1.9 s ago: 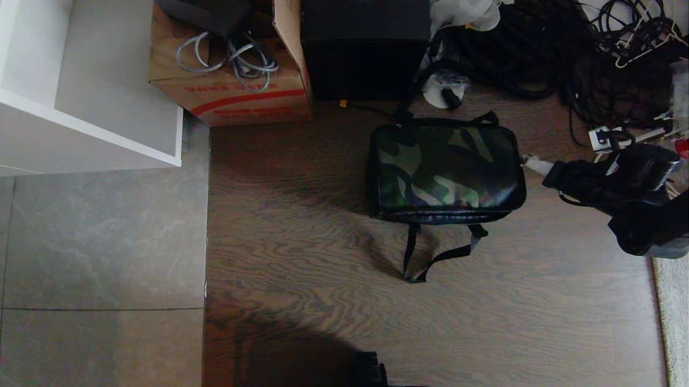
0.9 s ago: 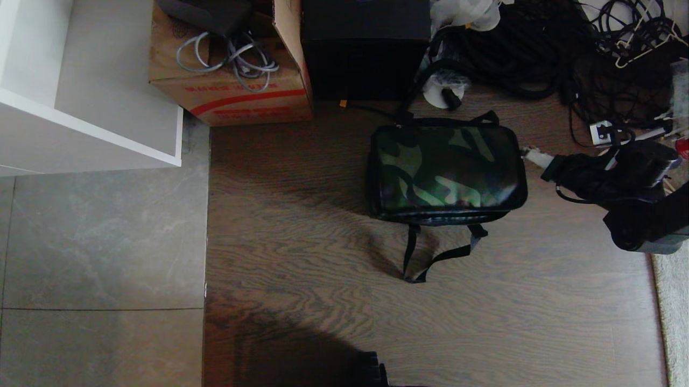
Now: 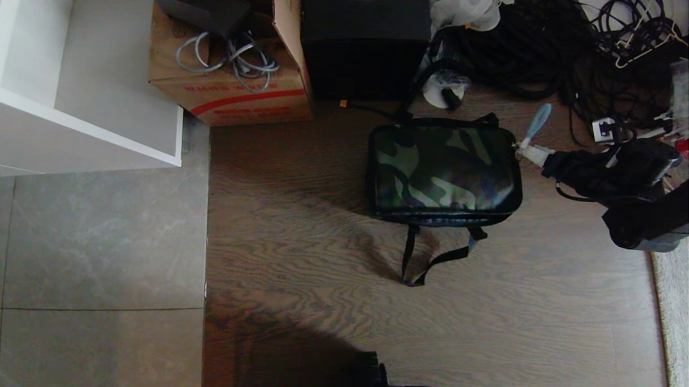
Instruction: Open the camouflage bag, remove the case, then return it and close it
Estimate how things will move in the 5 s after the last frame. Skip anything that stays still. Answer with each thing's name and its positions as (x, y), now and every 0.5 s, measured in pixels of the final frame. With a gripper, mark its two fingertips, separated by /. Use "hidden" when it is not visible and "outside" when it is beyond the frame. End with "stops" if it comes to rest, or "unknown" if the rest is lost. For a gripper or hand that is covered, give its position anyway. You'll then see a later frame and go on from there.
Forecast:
robot's right gripper: (522, 142)/(539, 141) (526, 170)/(550, 168) (528, 178)/(550, 176) (511, 163)/(533, 162) (507, 142)/(531, 134) (499, 145)/(527, 130) (496, 150)/(523, 133) (489, 162)/(517, 145) (488, 158)/(516, 140) (495, 154)/(509, 145) (501, 151)/(502, 150)

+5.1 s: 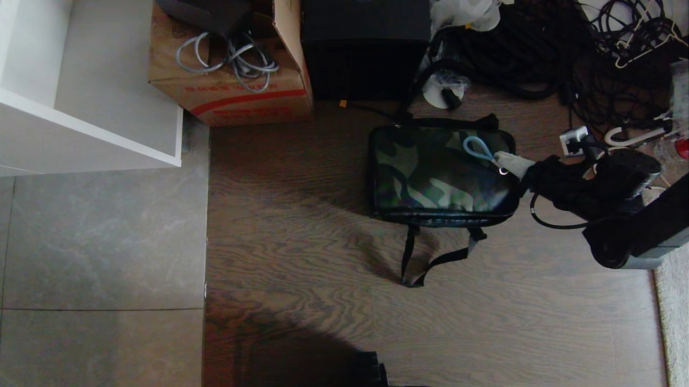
robot's right gripper: (501, 150)/(502, 150) (497, 156)/(509, 148) (485, 169)/(509, 147) (476, 177)/(503, 152) (480, 171)/(497, 155) (488, 162)/(489, 161) (499, 147)/(499, 146) (510, 135)/(511, 134) (521, 116)/(522, 116) (529, 99)/(530, 99) (534, 87)/(534, 87)

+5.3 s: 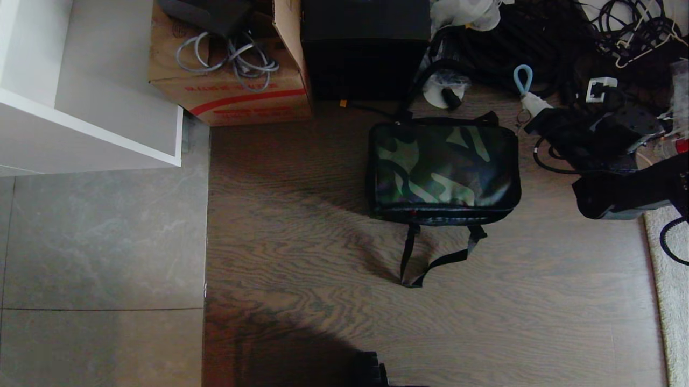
robot's right gripper: (533, 88)/(534, 88) (524, 91)/(541, 90) (517, 122)/(542, 125) (521, 150)/(540, 163) (518, 163)/(534, 184) (511, 165)/(524, 192) (502, 163)/(511, 193) (502, 153)/(507, 189) (510, 139)/(512, 180) (517, 141)/(517, 169) (518, 153)/(518, 154)

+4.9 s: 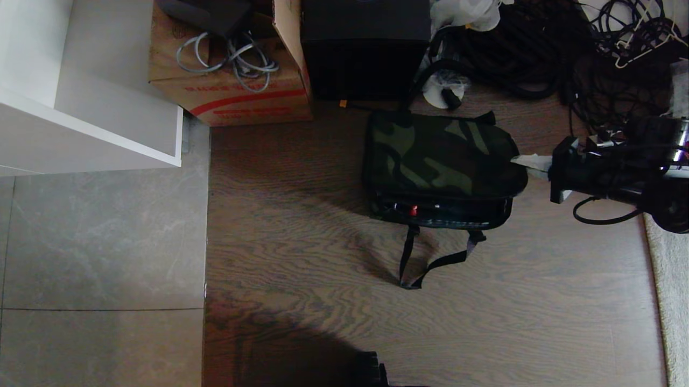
camouflage bag: (444, 171) (444, 169) (446, 168) (445, 165) (446, 151) (449, 132) stops
robot's right gripper: (518, 151)/(518, 156) (520, 141)/(520, 143) (533, 110)/(533, 111) (538, 100)/(538, 102) (548, 75)/(543, 100) (566, 39)/(554, 82) (598, 18)/(580, 61) (578, 87)/(577, 88) (611, 179)/(611, 180) (671, 326)/(672, 326) outside

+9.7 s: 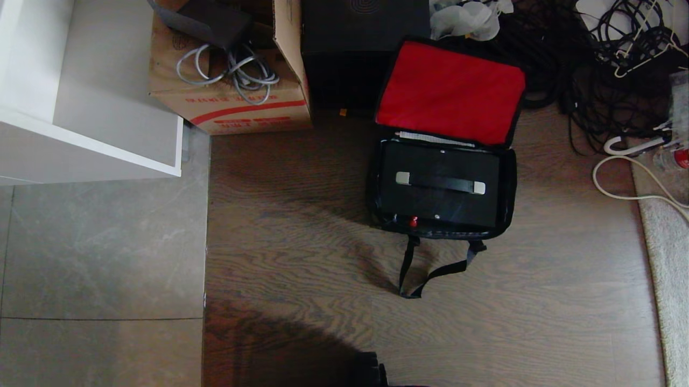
robot's right gripper: outside (589, 230)/(590, 229) (478, 193)/(479, 192) (465, 201)/(466, 200) (442, 211)/(459, 190) (433, 192)/(453, 153) (456, 195)/(478, 154) (441, 194)/(471, 154) (447, 181)/(468, 138) (449, 185)/(470, 145) (450, 176)/(475, 138)

